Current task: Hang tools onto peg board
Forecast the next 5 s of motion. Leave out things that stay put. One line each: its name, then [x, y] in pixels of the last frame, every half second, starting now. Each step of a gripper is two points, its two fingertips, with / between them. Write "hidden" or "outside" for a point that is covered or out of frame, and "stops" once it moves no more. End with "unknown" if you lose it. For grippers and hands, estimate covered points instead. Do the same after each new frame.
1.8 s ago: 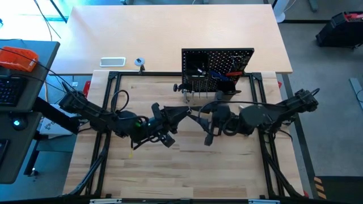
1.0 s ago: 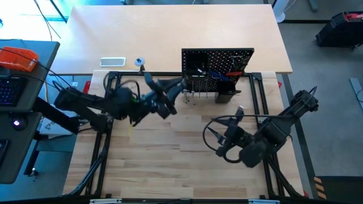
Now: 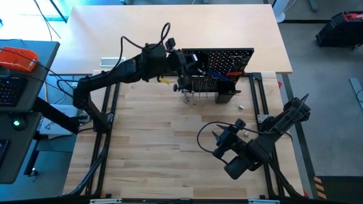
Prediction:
long silver socket: [195, 58] hidden hidden [191, 66] stops
robot's left gripper: [195, 55]/[196, 60] [194, 58]/[195, 66] [196, 60]/[198, 71] [187, 94]/[184, 105] [179, 120]/[176, 128] [179, 130]/[175, 138] [179, 133]/[175, 140] [177, 135]/[173, 142] [178, 135]/[174, 142] [180, 137]/[176, 144] [183, 136]/[179, 144]
robot's right gripper: [213, 131]/[217, 125] [213, 131]/[217, 125] [214, 130]/[219, 124] [232, 136]/[236, 131] [242, 136]/[247, 132] [245, 134]/[250, 132] [240, 135]/[245, 133] [238, 135]/[243, 134] [243, 136]/[249, 135] [243, 134]/[249, 133] [240, 136]/[245, 134]

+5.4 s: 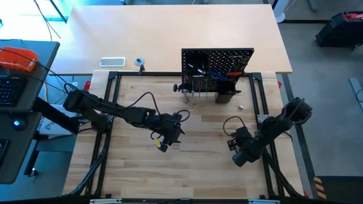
small silver socket: hidden hidden hidden [216, 125] [212, 122] [208, 118] [205, 117] [204, 117] [204, 117] stops
robot's left gripper: [185, 134]/[181, 141] [184, 134]/[181, 141] [186, 134]/[183, 141] [196, 126]/[194, 135] [204, 122]/[203, 131] [204, 117]/[205, 126] [205, 117]/[206, 125] [205, 115]/[207, 123] [204, 113]/[206, 120] [205, 113]/[206, 120] [205, 115]/[206, 119]
robot's right gripper: [239, 137]/[241, 137] [232, 141]/[234, 141] [225, 140]/[227, 139] [217, 131]/[218, 130] [211, 123]/[212, 122] [206, 120]/[207, 118] [205, 119]/[205, 117] [203, 120]/[204, 118] stops

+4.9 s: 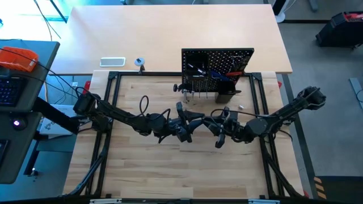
small silver socket: [203, 117] [198, 106] [193, 94] [191, 83] [193, 71] [195, 64] [195, 72] stops
robot's left gripper: [205, 115]/[206, 120] [204, 115]/[205, 119] [200, 107]/[201, 110] [192, 69]/[194, 74] [193, 56]/[195, 61] [194, 57]/[196, 65] [195, 61]/[196, 72] [177, 86]/[177, 96] [176, 110]/[174, 119] [179, 126]/[176, 135] [180, 129]/[177, 138]
robot's right gripper: [202, 120]/[202, 118] [203, 124]/[205, 119] [209, 129]/[211, 123] [209, 132]/[212, 127] [209, 135]/[211, 129] [209, 135]/[211, 129] [210, 133]/[212, 128] [212, 128]/[216, 124] [215, 120]/[219, 116] [227, 115]/[232, 113] [233, 111]/[238, 111]

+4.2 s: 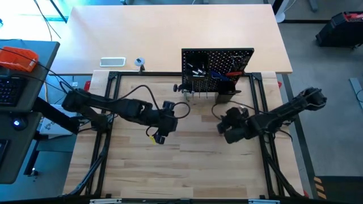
small silver socket: [241, 107] hidden hidden hidden hidden hidden hidden hidden hidden [205, 99] [207, 71]
robot's left gripper: [178, 118]/[175, 127] [179, 128]/[176, 136] [180, 130]/[177, 138] [182, 131]/[178, 139] [182, 131]/[178, 139] [182, 132]/[178, 140] [181, 132]/[178, 140] [180, 132]/[177, 140] [179, 133]/[176, 141] [181, 136]/[178, 145] [184, 137]/[181, 146]
robot's right gripper: [220, 116]/[224, 113] [229, 113]/[234, 112] [234, 110]/[239, 110] [237, 108]/[244, 108] [237, 106]/[243, 107] [237, 108]/[241, 108] [233, 111]/[236, 111] [216, 122]/[220, 121] [206, 117]/[209, 115] [203, 102]/[206, 99] [205, 75]/[209, 71]

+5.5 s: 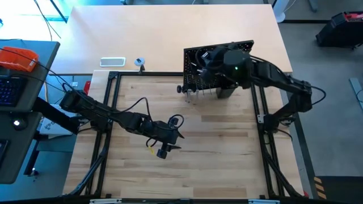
small silver socket: [205, 55] hidden hidden hidden [204, 69] stops
robot's left gripper: [184, 138]/[181, 147] [184, 138]/[181, 147] [184, 137]/[181, 146] [176, 124]/[175, 134] [158, 115]/[158, 124] [152, 113]/[152, 122] [149, 112]/[150, 121] [149, 112]/[150, 121] [148, 109]/[150, 118] [147, 105]/[150, 114] [148, 105]/[150, 113]
robot's right gripper: [202, 57]/[205, 54] [201, 59]/[204, 55] [199, 62]/[205, 54] [211, 74]/[218, 64] [237, 94]/[244, 84] [237, 115]/[243, 106] [231, 132]/[236, 123] [231, 127]/[235, 120] [236, 116]/[240, 109] [240, 111]/[244, 104] [241, 123]/[242, 117]

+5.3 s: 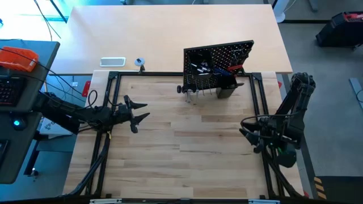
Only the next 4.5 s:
robot's left gripper: [148, 105]/[150, 113] [148, 106]/[150, 114] [148, 106]/[150, 114] [148, 105]/[150, 113] [146, 103]/[148, 111] [140, 102]/[142, 110] [141, 109]/[142, 117] stops
robot's right gripper: [240, 129]/[241, 123] [234, 159]/[231, 148] [248, 167]/[245, 156] [256, 152]/[252, 141] [249, 143]/[246, 134] [244, 139]/[242, 131] [239, 136]/[238, 128] stops

